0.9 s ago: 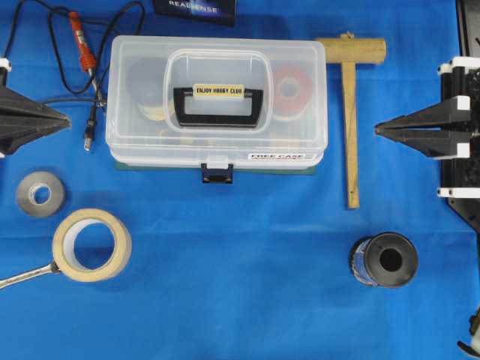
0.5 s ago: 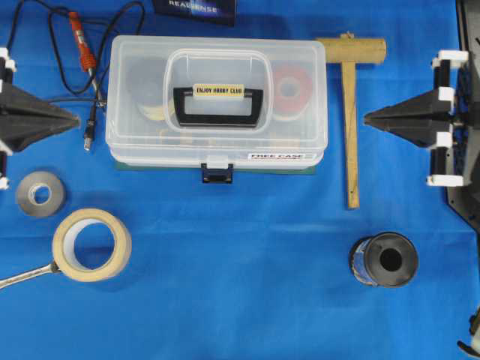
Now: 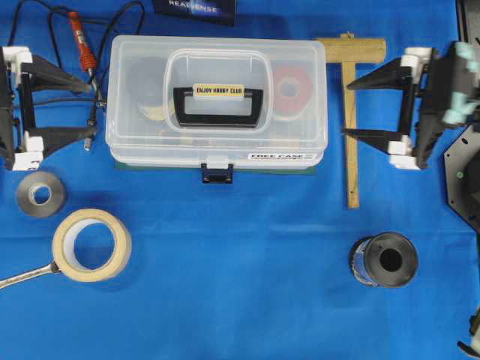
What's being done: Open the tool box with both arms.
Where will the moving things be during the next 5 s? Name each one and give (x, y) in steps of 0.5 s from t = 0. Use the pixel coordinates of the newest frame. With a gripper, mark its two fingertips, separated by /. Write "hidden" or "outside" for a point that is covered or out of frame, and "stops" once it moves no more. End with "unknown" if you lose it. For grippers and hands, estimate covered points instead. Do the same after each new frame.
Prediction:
translucent plastic toolbox lid: (217, 97) (217, 97) (217, 97) (217, 93) (217, 86) (217, 64) (217, 35) (220, 22) stops
robot's left gripper: (89, 83)/(96, 133) (94, 80)/(105, 128) (105, 80)/(116, 127) (101, 71)/(112, 120) (99, 64)/(111, 113) (88, 34)/(106, 83) outside/(100, 29) outside outside outside outside
robot's right gripper: (344, 135)/(353, 84) (325, 133)/(336, 88) (324, 132)/(335, 87) (322, 127)/(334, 80) (327, 117)/(338, 67) (330, 86)/(347, 37) (334, 41)/outside (335, 14)/outside outside outside outside

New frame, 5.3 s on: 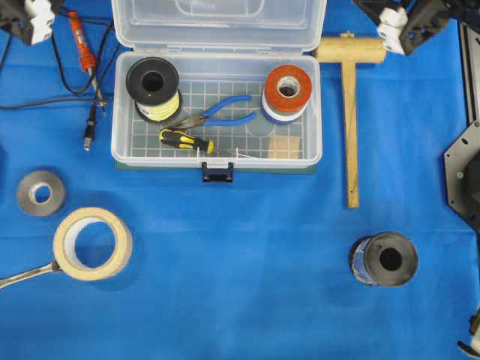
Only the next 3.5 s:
robot's left gripper: outside outside/(75, 27) (83, 77)/(88, 134) (77, 99)/(79, 153) (63, 106)/(65, 159) stops
robot's right gripper: outside (348, 33)/outside (326, 143)/(332, 90) (348, 160)/(352, 108) (368, 169)/(372, 121) stops

